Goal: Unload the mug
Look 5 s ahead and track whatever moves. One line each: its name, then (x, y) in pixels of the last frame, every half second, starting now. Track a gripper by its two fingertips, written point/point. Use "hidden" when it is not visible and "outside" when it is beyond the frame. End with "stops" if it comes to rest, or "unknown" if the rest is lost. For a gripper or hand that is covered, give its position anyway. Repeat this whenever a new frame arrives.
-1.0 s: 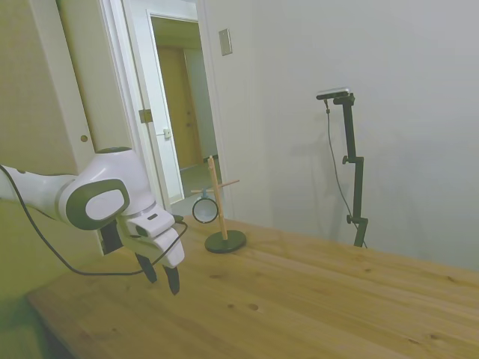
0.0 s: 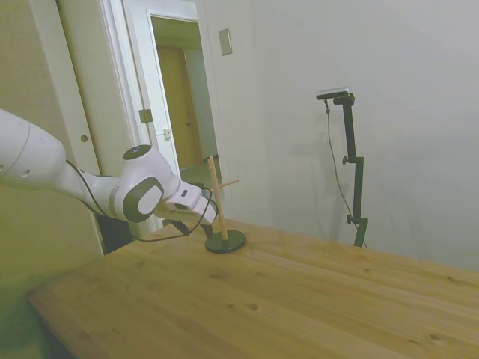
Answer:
blue enamel mug: (204, 209) (204, 209) (204, 209) (204, 209) (204, 209) (204, 209) (203, 208) (203, 206) (198, 204) (186, 204) (171, 209)
gripper: (211, 237)/(190, 234) (207, 218)/(187, 214) (205, 215)/(185, 212) (206, 213)/(186, 212) (206, 212)/(186, 211) (203, 211)/(190, 210) (197, 210)/(193, 210) (194, 209)/(194, 209) (191, 205)/(191, 205) (176, 203)/(176, 203) (160, 208)/(160, 208)

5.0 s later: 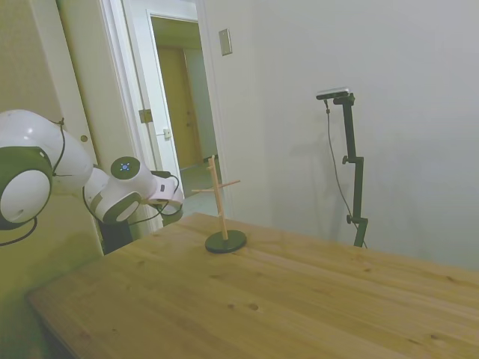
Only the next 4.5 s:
blue enamel mug: (171, 209) (190, 230) (234, 260) (251, 247) (259, 248) (256, 245) (255, 256) (254, 271) (254, 280) (253, 280)
gripper: (160, 208)/(160, 208) (180, 225)/(180, 225) (223, 254)/(223, 254) (240, 246)/(240, 246) (249, 244)/(249, 244) (246, 242)/(246, 242) (239, 260)/(239, 260) (242, 273)/(242, 273) (242, 277)/(242, 277) (243, 277)/(239, 276)

